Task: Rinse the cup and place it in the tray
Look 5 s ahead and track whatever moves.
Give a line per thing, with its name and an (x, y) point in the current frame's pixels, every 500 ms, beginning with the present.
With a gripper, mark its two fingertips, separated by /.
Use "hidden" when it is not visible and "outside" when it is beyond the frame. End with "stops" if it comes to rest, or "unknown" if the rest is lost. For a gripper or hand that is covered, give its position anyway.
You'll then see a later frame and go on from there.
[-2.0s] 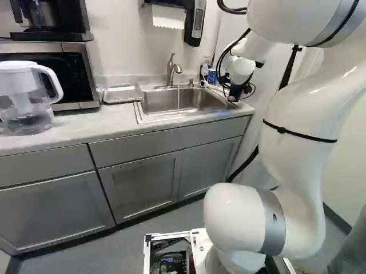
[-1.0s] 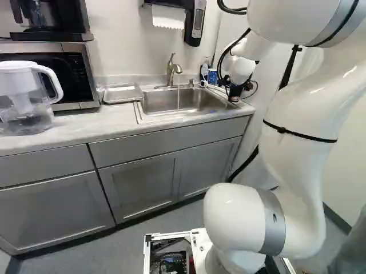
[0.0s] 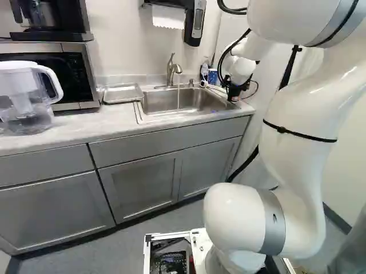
dark blue cup: (234, 93) (233, 92) (232, 89) (231, 85) (227, 80) (221, 81) (216, 84) (211, 88) (210, 87) (205, 90) (200, 92)
robot gripper: (228, 86)/(241, 88) (227, 86)/(240, 88) (227, 83)/(239, 85) (226, 79)/(238, 81) (221, 74)/(234, 76) (215, 75)/(228, 77) (210, 78)/(223, 80) (205, 82)/(217, 84) (204, 82)/(217, 83) (199, 84)/(212, 85) (194, 86)/(207, 88)

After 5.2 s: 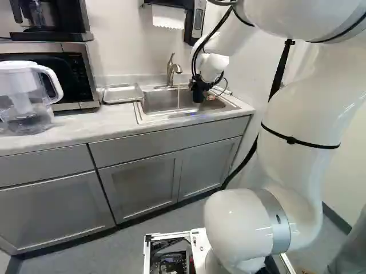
dark blue cup: (198, 93) (194, 95) (188, 95) (184, 94) (182, 94) stops
robot gripper: (192, 87)/(205, 88) (188, 89)/(201, 90) (182, 88)/(195, 90) (178, 88)/(191, 89) (176, 88)/(189, 89) stops

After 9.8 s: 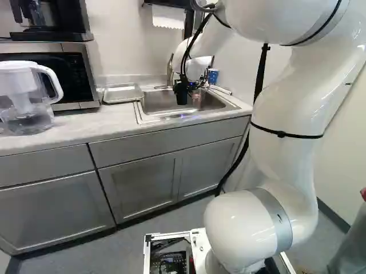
dark blue cup: (181, 95) (176, 95) (170, 94) (163, 92) (157, 86) (155, 80) (154, 74) (154, 71) (154, 67) stops
robot gripper: (175, 89)/(188, 90) (170, 89)/(183, 89) (162, 89)/(176, 89) (155, 86)/(169, 86) (150, 80)/(164, 80) (147, 73)/(162, 73) (146, 66)/(161, 66) (146, 62)/(161, 63) (146, 58)/(161, 59) (146, 56)/(161, 57) (146, 55)/(162, 60)

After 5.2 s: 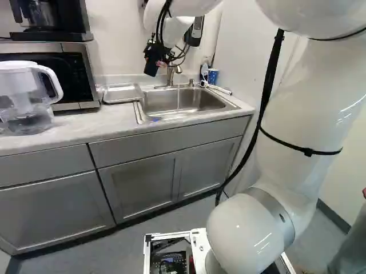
robot gripper: (146, 55)/(162, 61) (148, 54)/(162, 63) (150, 54)/(160, 65) (153, 54)/(159, 67) (155, 54)/(158, 68) stops

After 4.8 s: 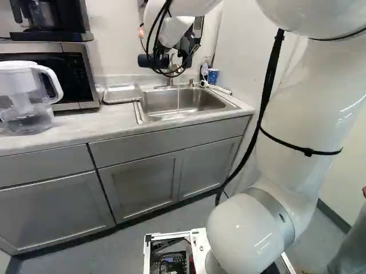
dark blue cup: (149, 61) (150, 62) (150, 63) (151, 64) (152, 65) (153, 66) (153, 66) (153, 66) (146, 63) (140, 62) (137, 64)
robot gripper: (157, 54)/(157, 68) (155, 53)/(158, 68) (153, 53)/(159, 67) (150, 54)/(160, 65) (148, 54)/(161, 63) (147, 54)/(162, 61) (146, 55)/(162, 59) (146, 55)/(161, 57) (138, 53)/(154, 55) (131, 52)/(148, 53) (129, 55)/(145, 55)

